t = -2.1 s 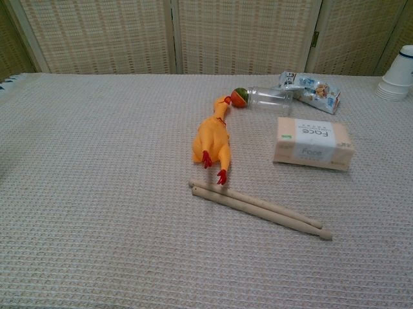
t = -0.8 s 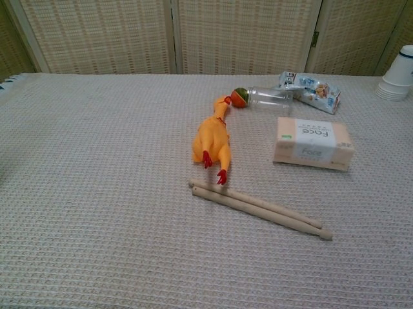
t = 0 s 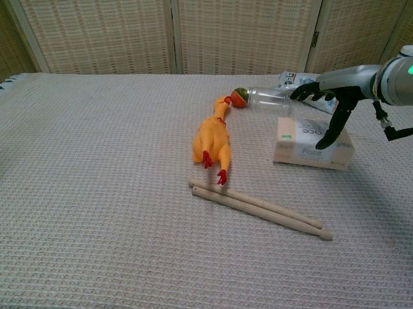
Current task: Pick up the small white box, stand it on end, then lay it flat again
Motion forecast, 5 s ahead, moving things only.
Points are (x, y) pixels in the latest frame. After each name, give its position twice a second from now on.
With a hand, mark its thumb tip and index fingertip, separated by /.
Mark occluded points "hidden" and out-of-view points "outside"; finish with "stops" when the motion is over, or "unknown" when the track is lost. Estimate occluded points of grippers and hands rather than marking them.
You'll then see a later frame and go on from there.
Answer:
white and peach tissue pack: (314, 143) (314, 143) (314, 143) (314, 142) (311, 135) (315, 119) (336, 102) (340, 116) (348, 130) (357, 135) (362, 135)
robot hand: (318, 147)/(291, 98) (309, 144)/(289, 96) (296, 151)/(278, 112) (291, 152)/(276, 118) (287, 140)/(278, 108) (299, 114)/(295, 83) (334, 85)/(337, 63) (340, 99)/(343, 76) (349, 117)/(352, 89) (362, 131)/(364, 95) (379, 130)/(374, 81)

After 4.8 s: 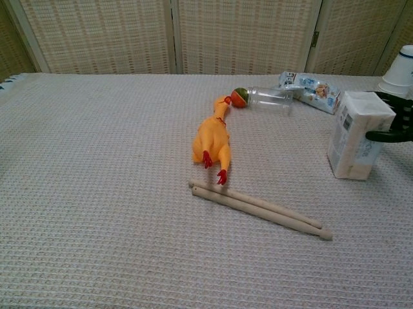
white and peach tissue pack: (360, 135) (364, 136) (364, 136) (364, 136) (364, 136) (364, 136) (363, 136) (354, 129) (337, 96) (319, 93) (305, 110)
robot hand: (367, 136)/(368, 94) (396, 121)/(381, 62) (399, 111)/(382, 30) (394, 107)/(364, 44) (388, 114)/(355, 63) (393, 126)/(360, 80) (381, 131)/(351, 89) (368, 122)/(344, 86) (356, 91)/(351, 54) (342, 91)/(343, 59) (329, 111)/(328, 81)

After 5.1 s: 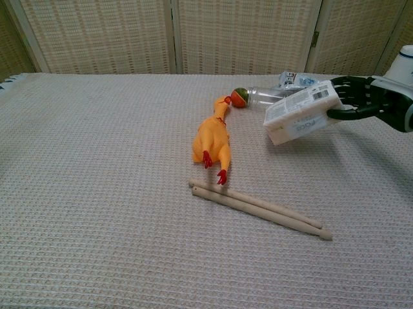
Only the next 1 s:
white and peach tissue pack: (303, 112) (310, 127) (316, 136)
robot hand: (328, 113)/(327, 83) (334, 131)/(331, 101) (341, 145)/(329, 102)

